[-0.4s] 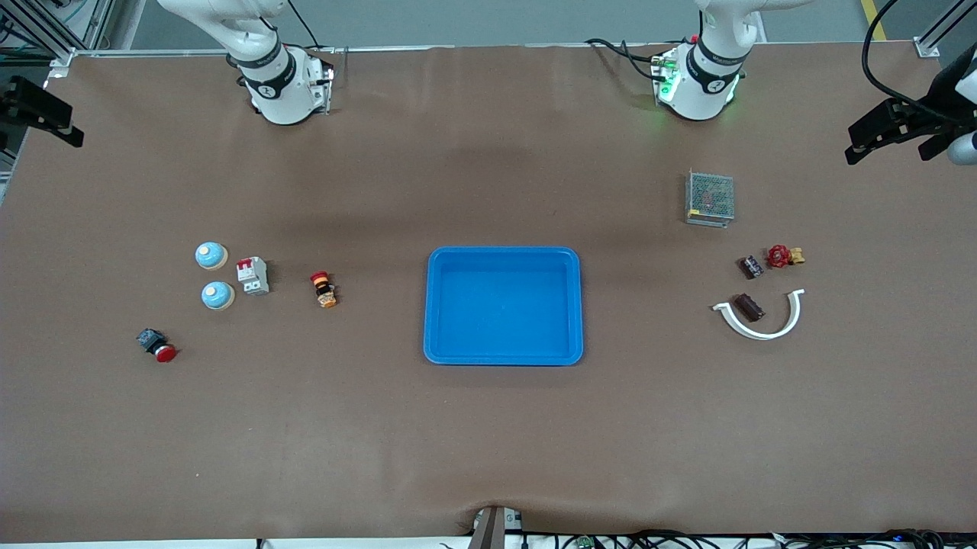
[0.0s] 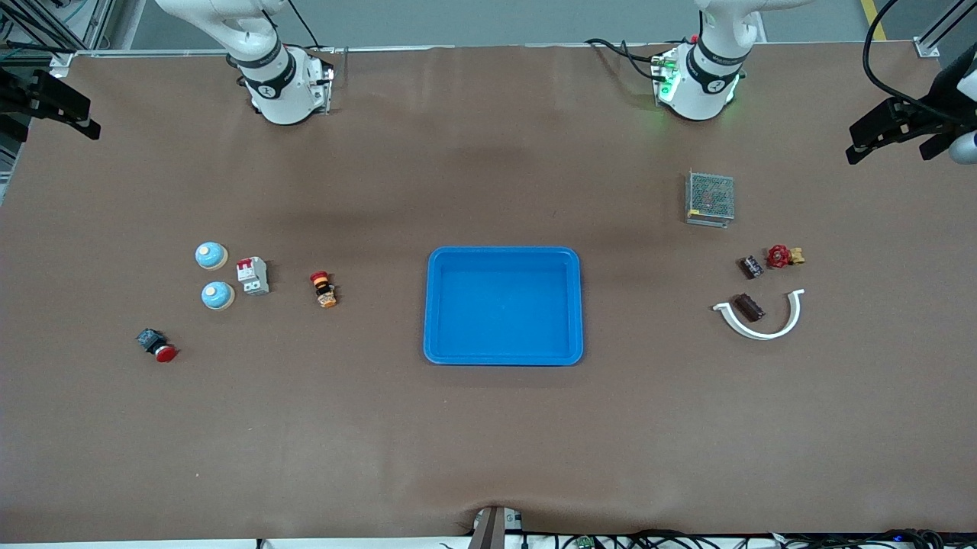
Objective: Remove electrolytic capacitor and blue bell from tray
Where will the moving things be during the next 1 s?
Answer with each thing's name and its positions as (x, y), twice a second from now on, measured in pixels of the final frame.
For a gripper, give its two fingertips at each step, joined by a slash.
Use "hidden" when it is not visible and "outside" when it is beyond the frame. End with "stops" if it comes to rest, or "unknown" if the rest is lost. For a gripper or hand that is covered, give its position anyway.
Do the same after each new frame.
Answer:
robot's right gripper: (33, 138)/(99, 135) (50, 156)/(114, 153) (65, 154)/(130, 153)

